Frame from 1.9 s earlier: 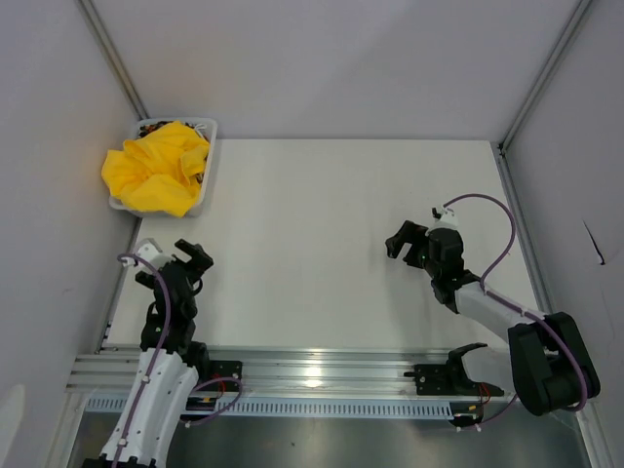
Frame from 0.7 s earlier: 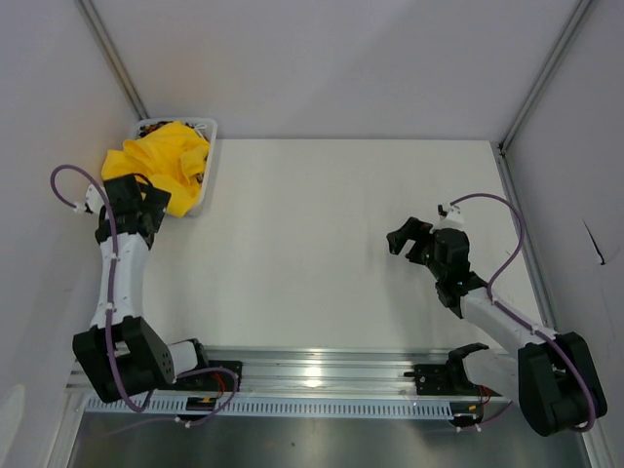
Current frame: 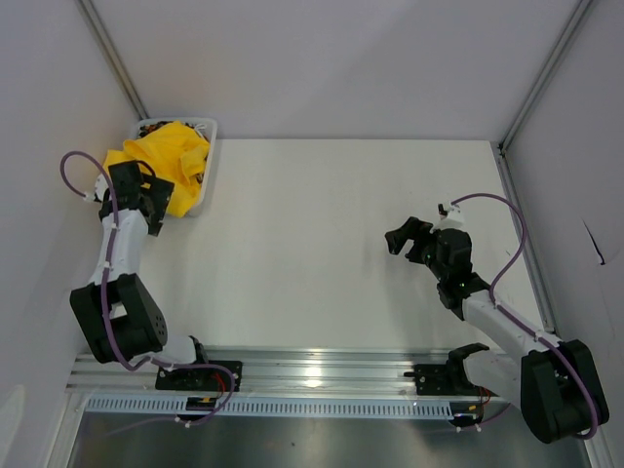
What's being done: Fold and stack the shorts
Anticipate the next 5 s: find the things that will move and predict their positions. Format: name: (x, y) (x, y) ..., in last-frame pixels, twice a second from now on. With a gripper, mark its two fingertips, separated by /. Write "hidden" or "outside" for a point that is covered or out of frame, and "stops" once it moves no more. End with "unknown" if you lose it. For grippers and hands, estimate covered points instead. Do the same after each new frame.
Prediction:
yellow shorts: (158, 170) (160, 169) (166, 161) (194, 217) (242, 293) (240, 300) (240, 305) (238, 306) (261, 306) (283, 307) (287, 309)
robot's left gripper: (160, 222)/(170, 192) (167, 201)/(168, 200) (149, 146)/(149, 146) (152, 147)/(152, 147) (251, 221)/(251, 221) (255, 232)/(255, 232) (258, 250)/(258, 250) (259, 251)/(259, 251) (243, 243)/(263, 237) (253, 242)/(279, 240) (273, 257)/(294, 266)
robot's right gripper: (388, 233)/(414, 240) (387, 234)/(414, 240) (386, 235)/(412, 241) (384, 238)/(410, 243) (368, 244)/(391, 244) (329, 281)/(345, 262) (316, 285)/(337, 262) (304, 265)/(306, 262) (327, 274)/(327, 274) (349, 274)/(349, 274) (349, 286)/(349, 286)

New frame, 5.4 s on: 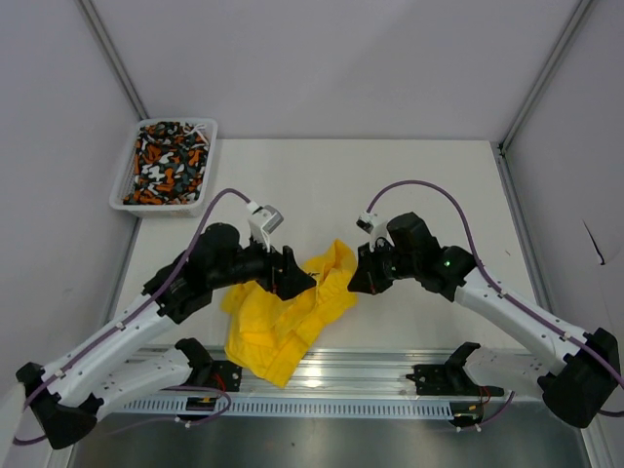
yellow shorts: (286, 310) (286, 310) (286, 310) (289, 303) (282, 292) (258, 278) (232, 266) (240, 238) (231, 237) (295, 282) (369, 288)
robot's left gripper: (293, 264)/(315, 281) (295, 266)/(322, 284) (310, 274)/(320, 282) (305, 270)/(305, 270) (204, 216)/(204, 216) (144, 216)/(144, 216) (65, 180)/(65, 180) (92, 154)/(92, 154) (53, 190)/(53, 190) (34, 145)/(34, 145) (232, 182)/(246, 185)
robot's right gripper: (349, 287)/(349, 287) (349, 288)/(349, 288) (349, 288)/(349, 288) (353, 288)/(353, 288) (376, 293)/(376, 293) (379, 276)/(379, 276) (384, 284)/(384, 284) (384, 220)/(384, 220) (368, 243)/(368, 243) (398, 201)/(398, 201) (372, 210)/(372, 210)

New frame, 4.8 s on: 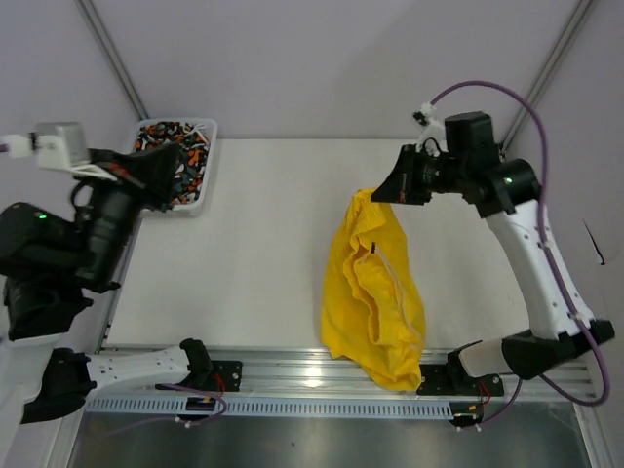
yellow shorts: (373, 294) (364, 280) (364, 301) (363, 307) (362, 307) (359, 308) (356, 304) (342, 287) (328, 270) (309, 266) (245, 274)
robot's left gripper: (177, 141)/(177, 141) (240, 216)/(275, 223) (286, 254)/(305, 271) (293, 263)/(306, 290) (296, 261)/(312, 286) (306, 257)/(319, 283) (311, 266)/(319, 282) (315, 273)/(315, 273) (292, 242)/(292, 242) (182, 203)/(182, 203) (39, 154)/(39, 154)
robot's right gripper: (373, 198)/(373, 198) (378, 217)/(378, 217) (404, 279)/(404, 279) (397, 282)/(397, 282) (393, 283)/(393, 283) (391, 284)/(391, 284) (395, 273)/(395, 273) (398, 269)/(398, 269) (393, 256)/(393, 256) (415, 271)/(415, 271) (387, 208)/(387, 208)

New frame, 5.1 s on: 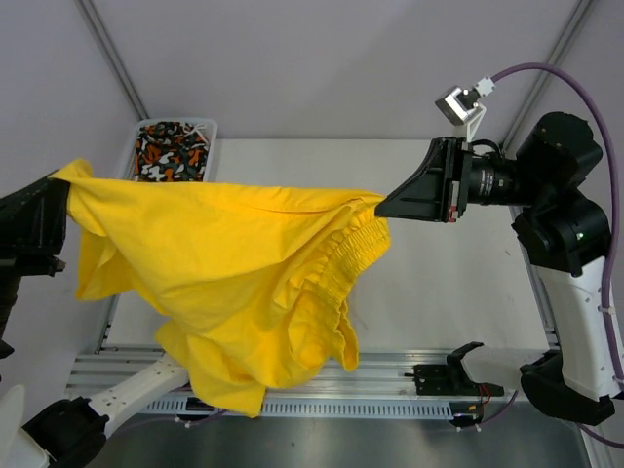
yellow shorts: (234, 275) (263, 254) (278, 259) (268, 246) (288, 278) (302, 276) (320, 268) (331, 244) (331, 244) (332, 244) (317, 258)
robot's left gripper: (64, 166)/(64, 166) (69, 205)/(69, 205) (156, 144)/(156, 144) (70, 194)/(70, 194) (107, 114)/(107, 114) (263, 199)/(263, 199) (267, 182)/(267, 182) (254, 156)/(285, 153) (256, 168)/(288, 166) (273, 221)/(301, 222) (299, 244)/(327, 255)
robot's right gripper: (377, 209)/(377, 209) (447, 278)/(447, 278) (378, 202)/(378, 202) (422, 245)/(422, 245) (411, 196)/(411, 196) (392, 218)/(392, 218) (403, 209)/(403, 209) (404, 155)/(426, 158) (409, 195)/(409, 196) (406, 224)/(406, 224) (387, 263)/(387, 263)

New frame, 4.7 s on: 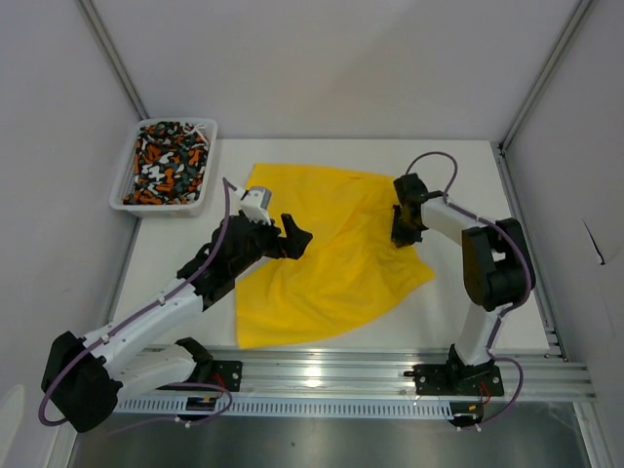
yellow shorts: (324, 254) (311, 262) (311, 262) (311, 262) (310, 262) (317, 253) (324, 243) (331, 234) stops
robot's left gripper: (281, 230)/(310, 234) (318, 260)/(345, 279) (356, 274)/(383, 299) (372, 276)/(399, 300) (385, 295)/(396, 307) (392, 317)/(396, 321) (385, 309)/(396, 322) (289, 264)/(319, 272) (260, 280)/(292, 278) (244, 283)/(275, 275) (239, 286)/(269, 277)
robot's right gripper: (399, 245)/(399, 245) (394, 237)/(398, 238) (404, 227)/(412, 235) (402, 220)/(408, 230) (401, 216)/(403, 221) (403, 206)/(403, 206) (407, 184)/(407, 184) (413, 169)/(431, 189) (420, 221)/(440, 241) (421, 253)/(435, 269) (419, 256)/(420, 256)

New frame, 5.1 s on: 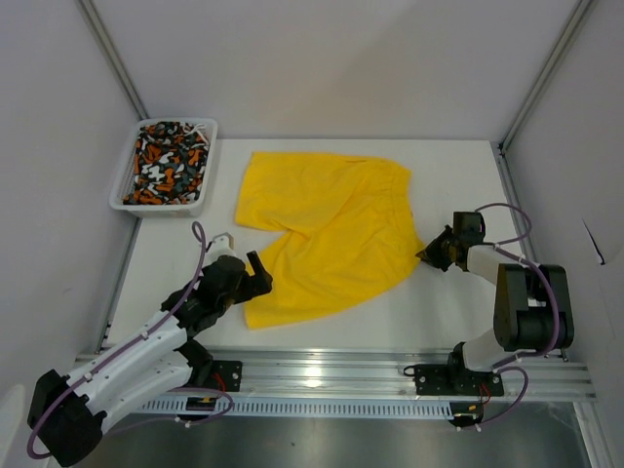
yellow shorts: (330, 233) (341, 237) (345, 239) (345, 239) (345, 239) (345, 239) (345, 238) (348, 230) (349, 225) stops
robot's left gripper: (239, 286)/(269, 277) (238, 285)/(266, 273) (261, 278)/(285, 267) (253, 272)/(275, 259) (228, 274)/(248, 255) (222, 286)/(241, 264) (222, 287)/(241, 265) (237, 279)/(256, 260) (263, 280)/(280, 262) (272, 281)/(288, 263) (282, 279)/(296, 259)
robot's right gripper: (419, 256)/(419, 256) (441, 247)/(441, 247) (424, 232)/(447, 244) (327, 272)/(350, 263) (278, 316)/(298, 298) (275, 329)/(292, 311) (293, 317)/(294, 316) (307, 301)/(307, 301) (311, 299)/(311, 299) (309, 297)/(309, 297) (306, 298)/(306, 298)

